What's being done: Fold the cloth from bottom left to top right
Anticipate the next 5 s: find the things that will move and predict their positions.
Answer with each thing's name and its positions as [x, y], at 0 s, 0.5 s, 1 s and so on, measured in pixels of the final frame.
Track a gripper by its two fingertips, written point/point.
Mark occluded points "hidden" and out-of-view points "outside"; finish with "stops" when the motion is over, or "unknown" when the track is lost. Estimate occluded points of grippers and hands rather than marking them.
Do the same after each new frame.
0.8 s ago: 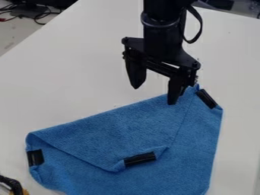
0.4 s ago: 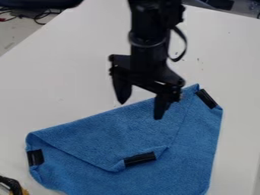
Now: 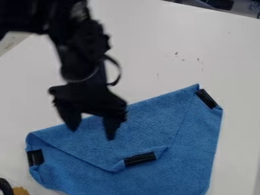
blue cloth with black taped corners: [136, 150] [136, 150] [136, 150] [136, 150] [132, 150] [130, 149] [145, 142] [156, 139] [158, 140] stops
black robot gripper: [74, 131]/[110, 140] [32, 152]/[68, 158] [17, 160]/[51, 163] [19, 164]/[47, 167] [26, 165]/[41, 166] [31, 148]/[41, 149] [79, 117]/[88, 119] [131, 104]/[141, 107] [147, 100]/[168, 107] [155, 98]/[187, 107] [162, 99]/[195, 108]

